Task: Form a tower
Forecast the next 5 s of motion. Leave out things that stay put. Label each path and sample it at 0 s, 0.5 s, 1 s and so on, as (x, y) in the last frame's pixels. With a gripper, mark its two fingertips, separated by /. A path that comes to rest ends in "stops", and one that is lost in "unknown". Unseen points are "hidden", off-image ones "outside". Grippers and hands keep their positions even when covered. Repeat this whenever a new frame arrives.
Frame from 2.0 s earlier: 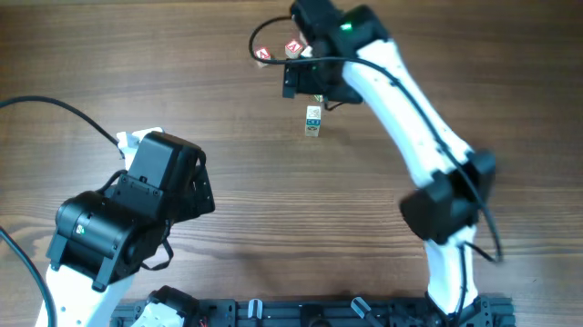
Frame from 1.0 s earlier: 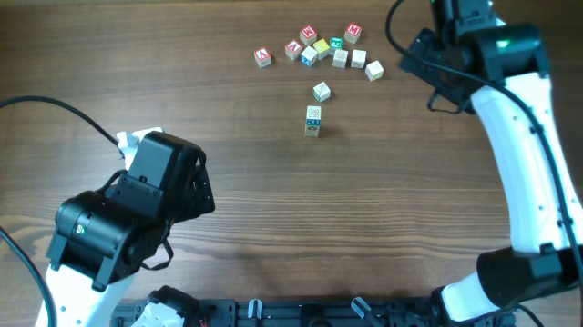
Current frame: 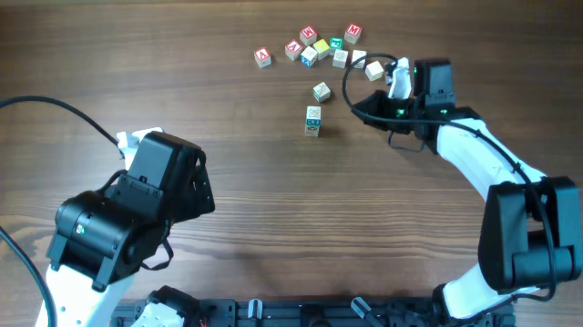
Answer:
right gripper: (353, 107)/(354, 111) (331, 115)/(332, 119) (329, 119)/(330, 123) (324, 118)/(325, 122) (322, 118)/(322, 122) (322, 118)/(322, 122) (321, 118)/(322, 122) (324, 118)/(325, 121) (332, 117)/(333, 121) (315, 114)/(333, 117) (297, 111)/(332, 114)

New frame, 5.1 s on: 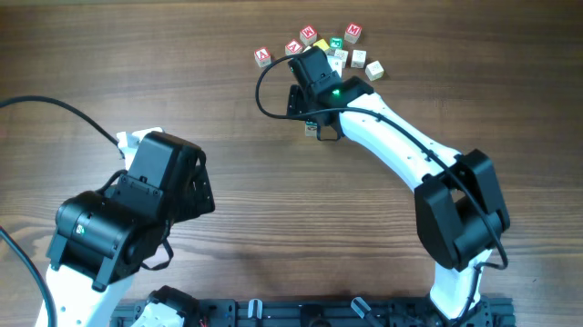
right gripper: (293, 111)/(332, 114) (299, 117)/(326, 118) (304, 118)/(321, 118) (304, 118)/(321, 118) (304, 116)/(321, 116) (304, 115)/(321, 115) (302, 115)/(324, 116) (295, 115)/(331, 116) (311, 105)/(353, 113) (414, 108)/(421, 138) (424, 98)/(441, 126)

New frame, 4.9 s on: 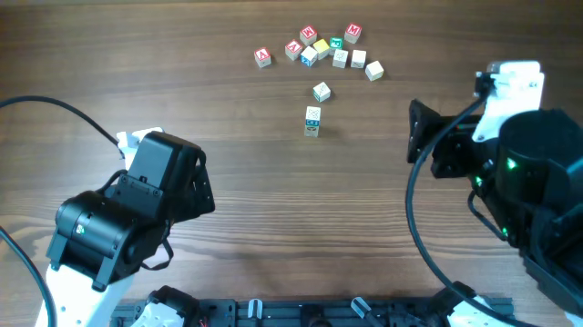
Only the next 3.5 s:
left gripper: (153, 168)/(193, 182) (153, 168)/(193, 182) (153, 168)/(193, 182) (153, 168)/(193, 182) (154, 165)/(195, 177) (153, 163)/(196, 171) (145, 169)/(194, 163) (148, 174)/(196, 168)
right gripper: (414, 100)/(419, 132) (465, 92)/(531, 104) (445, 125)/(502, 132) (425, 159)/(474, 161) (420, 162)/(470, 162) (415, 164)/(467, 163) stops

